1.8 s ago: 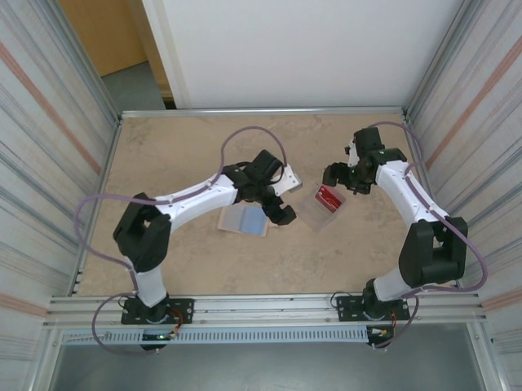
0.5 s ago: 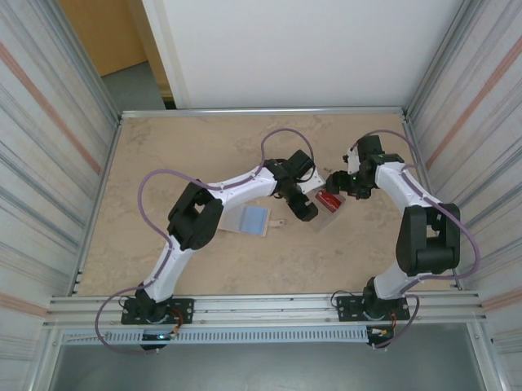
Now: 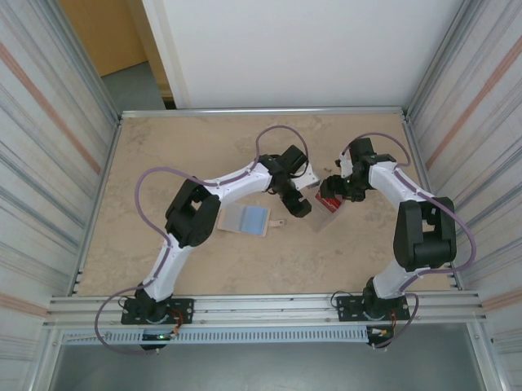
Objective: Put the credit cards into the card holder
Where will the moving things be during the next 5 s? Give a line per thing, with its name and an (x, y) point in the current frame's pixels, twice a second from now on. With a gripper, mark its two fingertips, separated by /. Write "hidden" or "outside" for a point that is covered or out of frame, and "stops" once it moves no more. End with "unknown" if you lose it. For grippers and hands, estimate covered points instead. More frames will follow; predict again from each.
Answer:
red VIP credit card: (328, 200) (329, 200) (330, 199) (330, 198) (331, 198) (332, 196) (332, 195) (332, 194) stops
robot's left gripper: (291, 192)/(304, 211) (292, 191)/(302, 206) (295, 192)/(306, 206) (301, 195)/(307, 203) (301, 193)/(309, 203) (305, 194)/(310, 201) stops
robot's right gripper: (324, 195)/(342, 197) (325, 195)/(342, 197) (327, 194)/(343, 197) (327, 195)/(343, 197) (327, 195)/(343, 197) (329, 197)/(343, 199) (330, 197)/(345, 199) (332, 195)/(347, 197) (334, 193)/(348, 195) (335, 191)/(347, 193) (337, 190)/(346, 191)

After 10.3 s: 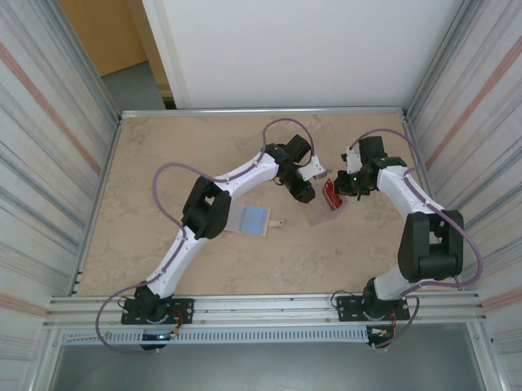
red VIP credit card: (332, 192) (333, 184) (324, 178) (292, 173) (269, 168) (256, 164) (256, 174) (254, 179) (257, 183) (257, 185) (254, 194)
robot's left gripper: (306, 195)/(311, 200) (306, 194)/(311, 201) (291, 180)/(300, 192) (244, 168)/(253, 176) (252, 166)/(253, 171) (250, 167)/(250, 167) (248, 177)/(248, 177) (247, 182)/(247, 182) (250, 185)/(250, 185) (250, 187)/(250, 187) (236, 176)/(239, 180)
robot's right gripper: (335, 189)/(335, 189) (338, 183)/(338, 183) (339, 175)/(339, 175) (298, 177)/(298, 177) (276, 167)/(276, 167) (268, 166)/(268, 166) (274, 173)/(283, 170) (269, 187)/(274, 184) (263, 187)/(266, 185) (262, 187)/(262, 187) (273, 193)/(273, 193)

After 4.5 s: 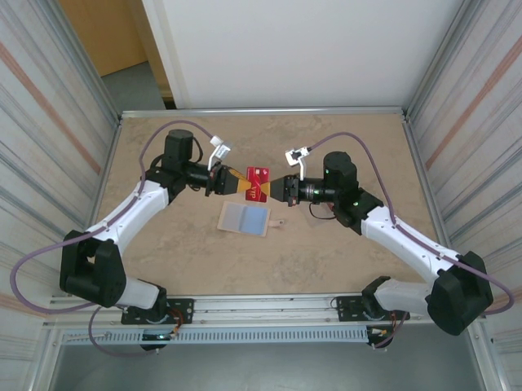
red VIP credit card: (257, 185) (254, 193) (252, 202) (249, 209) (247, 213) (248, 219) (248, 221) (246, 219) (244, 215) stops
robot's left gripper: (250, 187)/(250, 187) (237, 176)/(239, 180) (226, 199)/(226, 199) (226, 214)/(226, 215) stops
robot's right gripper: (262, 187)/(262, 187) (273, 192)/(273, 192) (267, 206)/(267, 206) (252, 209)/(252, 209) (250, 213)/(250, 213) (252, 220)/(252, 220) (251, 221)/(251, 221) (250, 221)/(250, 221) (248, 217)/(248, 217) (246, 215)/(246, 215) (244, 217)/(244, 217)

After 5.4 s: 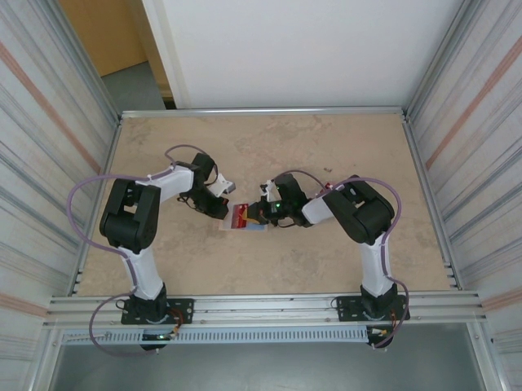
red VIP credit card: (240, 216) (239, 216) (239, 216) (238, 217) (235, 216) (232, 215) (230, 214) stops
robot's left gripper: (226, 218)/(226, 218) (226, 217)/(226, 217) (226, 217)/(227, 217) (223, 212)/(223, 212) (221, 214)/(221, 214) (222, 214)/(222, 214) (221, 214)/(222, 214) (217, 211)/(217, 211) (218, 213)/(218, 213) (217, 209)/(217, 209) (230, 207)/(238, 211)
robot's right gripper: (243, 217)/(243, 217) (243, 216)/(245, 217) (244, 219)/(246, 220) (242, 219)/(245, 220) (242, 216)/(244, 217) (239, 217)/(241, 218) (236, 216)/(237, 216) (236, 217)/(237, 217) (233, 218)/(234, 218) (237, 216)/(241, 216) (258, 217)/(259, 217)

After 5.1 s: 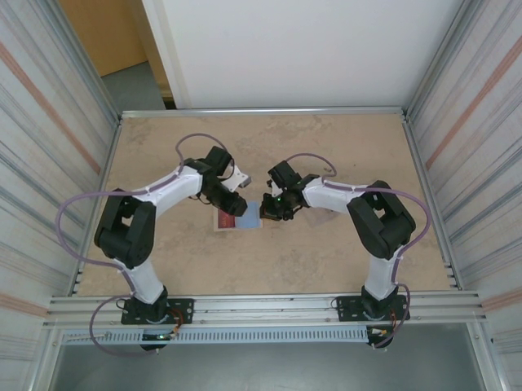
robot's left gripper: (235, 208)/(243, 212) (243, 215)/(253, 221) (242, 217)/(251, 222) (244, 218)/(248, 220) stops

